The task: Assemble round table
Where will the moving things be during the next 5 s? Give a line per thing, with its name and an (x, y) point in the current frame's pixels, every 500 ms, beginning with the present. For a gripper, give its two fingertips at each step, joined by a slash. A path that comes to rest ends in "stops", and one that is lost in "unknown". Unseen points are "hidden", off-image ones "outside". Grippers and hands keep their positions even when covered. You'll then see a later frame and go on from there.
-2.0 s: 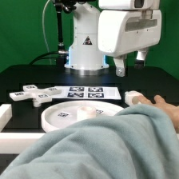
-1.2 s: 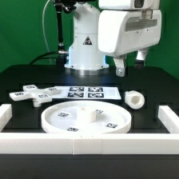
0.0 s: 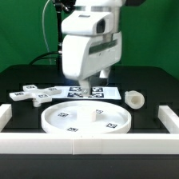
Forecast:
white round tabletop: (86, 119) (86, 119) (86, 119) (86, 119) (90, 119) (104, 121) (114, 122) (118, 122) stops
gripper: (89, 94)/(102, 86) (79, 117)/(92, 106) (80, 122)/(93, 110) (82, 120)/(90, 113) (83, 120)/(91, 113) (102, 123)/(108, 116) (112, 124)/(117, 116) (116, 124)/(121, 116) (115, 126)/(122, 114) (108, 104)/(118, 95) (105, 90)/(116, 84)

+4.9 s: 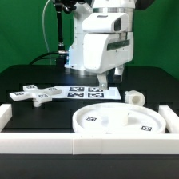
white cylindrical table leg: (135, 99) (135, 99) (135, 99) (135, 99) (135, 99) (135, 99) (135, 99) (135, 99) (135, 99) (134, 93) (134, 81)
gripper: (106, 89)/(116, 83) (102, 89)/(120, 84) (115, 88)/(141, 86) (121, 88)/(148, 87) (122, 93)/(148, 91) (120, 89)/(147, 89) (120, 91)/(146, 91) (121, 98)/(147, 98) (121, 101)/(146, 101) (126, 101)/(142, 101) (123, 78)/(140, 76)

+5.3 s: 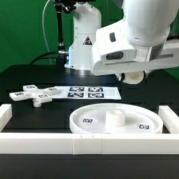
white cylindrical table leg: (133, 75) (130, 72) (126, 73) (121, 79) (118, 82) (119, 88) (120, 93) (118, 96) (117, 97) stops
gripper: (124, 79)/(141, 77) (120, 72)/(138, 69) (118, 75)/(136, 72) (112, 77)/(131, 76) (108, 79)/(127, 78) (111, 87)/(130, 86) (109, 90)/(128, 89) (109, 92)/(128, 92) (103, 88)/(132, 88) (100, 76)/(130, 76) (97, 79)/(127, 78)

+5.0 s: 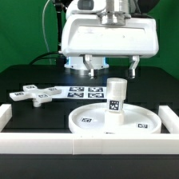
white round tabletop: (115, 121) (115, 121) (115, 121) (115, 121) (116, 122) (117, 122) (119, 121) (121, 121) stops
white cylindrical table leg: (116, 97) (116, 97) (116, 97) (116, 97) (117, 96) (116, 97) (118, 98) (121, 98) stops
gripper: (97, 79)/(127, 78) (108, 80)/(137, 76) (103, 87)/(131, 84) (103, 91)/(125, 88) (106, 90)/(124, 87) (107, 90)/(126, 89) (111, 89)/(127, 90) (119, 88)/(130, 92) (117, 87)/(133, 92) (112, 89)/(137, 91) (108, 90)/(139, 89)

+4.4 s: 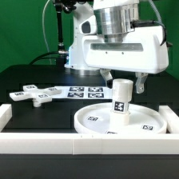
gripper: (112, 88)/(136, 92) (109, 89)/(140, 88) (106, 91)/(137, 88) (115, 92)/(139, 86) (118, 94)/(133, 86) (125, 98)/(124, 89) (128, 98)/(118, 89) (124, 97)/(118, 91) (120, 97)/(121, 91) (116, 96)/(128, 92) (114, 93)/(131, 93)

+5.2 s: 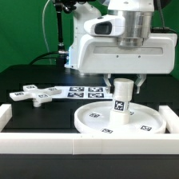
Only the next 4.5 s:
gripper: (113, 93)/(132, 93) (112, 93)/(131, 95) (116, 91)/(128, 96) (117, 90)/(129, 97) (115, 89)/(138, 96) (111, 91)/(141, 93) (103, 93)/(133, 90) (107, 96)/(131, 89) (110, 98)/(126, 89) (118, 102)/(122, 92)

